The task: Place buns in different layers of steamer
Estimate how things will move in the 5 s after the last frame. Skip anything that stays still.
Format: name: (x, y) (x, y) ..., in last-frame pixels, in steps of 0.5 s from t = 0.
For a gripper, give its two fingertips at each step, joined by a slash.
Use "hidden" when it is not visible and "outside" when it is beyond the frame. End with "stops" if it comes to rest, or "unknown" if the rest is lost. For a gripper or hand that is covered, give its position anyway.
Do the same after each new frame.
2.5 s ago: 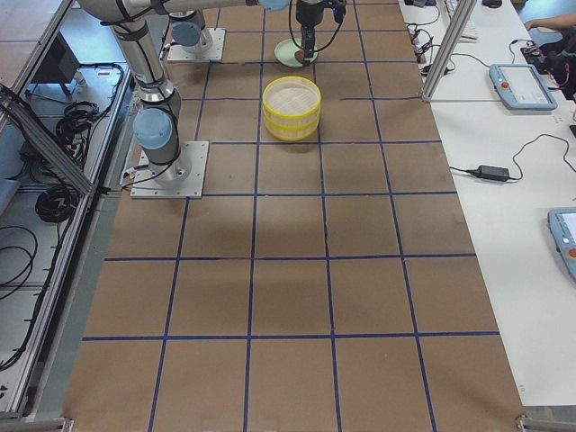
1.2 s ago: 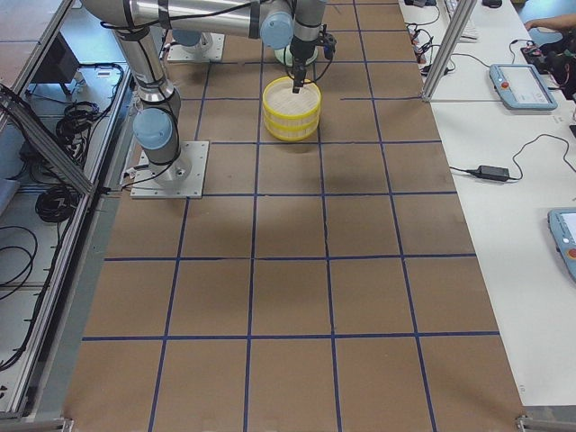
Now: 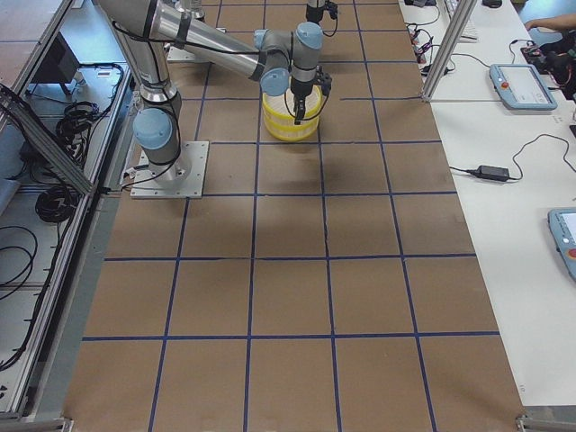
yellow-rimmed steamer layer: (292, 102) (294, 101) (297, 101) (297, 111) (297, 125) (296, 139) (296, 142) (295, 140) (296, 135) (297, 128) (296, 101)
white bun: hidden hidden hidden hidden hidden (311, 34) (309, 52) (309, 66) hidden hidden hidden
right gripper: (297, 125)/(298, 118) (299, 123)/(299, 117) (300, 120)/(300, 117) (302, 130)/(302, 127) (304, 145)/(304, 142) (306, 160)/(306, 157) (305, 163)/(306, 160) (304, 161)/(305, 158) (305, 155)/(306, 152) (305, 148)/(306, 145) (301, 120)/(302, 118)
left gripper: (311, 47)/(311, 41) (311, 46)/(311, 40) (310, 45)/(310, 40) (310, 42)/(310, 37) (312, 38)/(311, 33) (313, 34)/(312, 30) (310, 52)/(309, 47) (308, 67)/(307, 62) (309, 70)/(308, 65) (311, 73)/(310, 67) (314, 53)/(313, 48)

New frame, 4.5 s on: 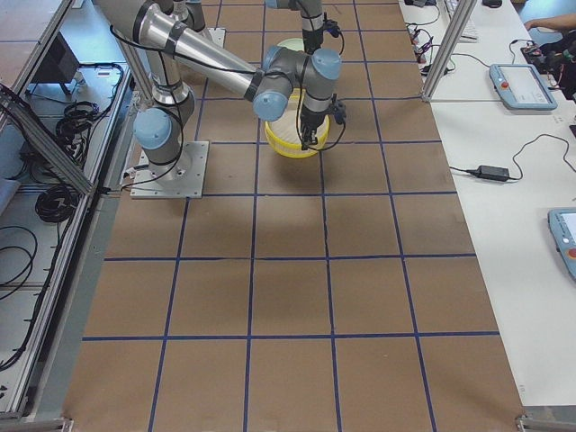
yellow-rimmed steamer layer: (297, 130) (296, 103) (294, 96) (295, 98) stops
right gripper: (305, 149)/(306, 147) (301, 122)/(302, 119) (300, 115)/(301, 113) (300, 116)/(301, 114) (301, 118)/(301, 115) (301, 119)/(301, 116) (301, 120)/(301, 117) (301, 121)/(301, 117) (306, 110)/(307, 105) (313, 95)/(313, 89) (316, 77)/(316, 71)
left gripper: (311, 74)/(310, 68) (314, 54)/(313, 49) (311, 56)/(311, 50) (310, 50)/(309, 44) (308, 43)/(307, 38) (306, 38)/(305, 33) (307, 41)/(306, 35) (307, 41)/(306, 36) (307, 51)/(306, 46) (307, 63)/(305, 58) (304, 74)/(303, 69)

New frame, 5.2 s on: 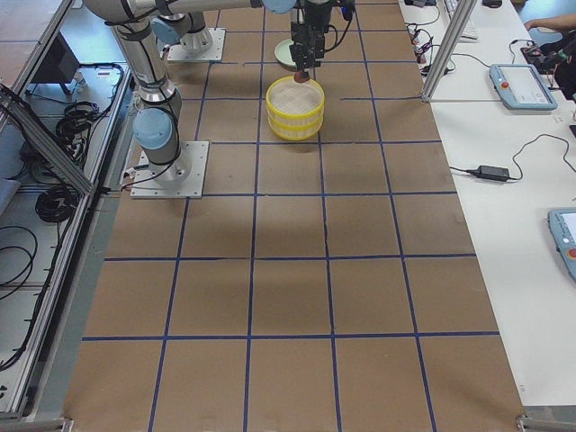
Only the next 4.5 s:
brown bun: (301, 77) (295, 84) (289, 91) stops

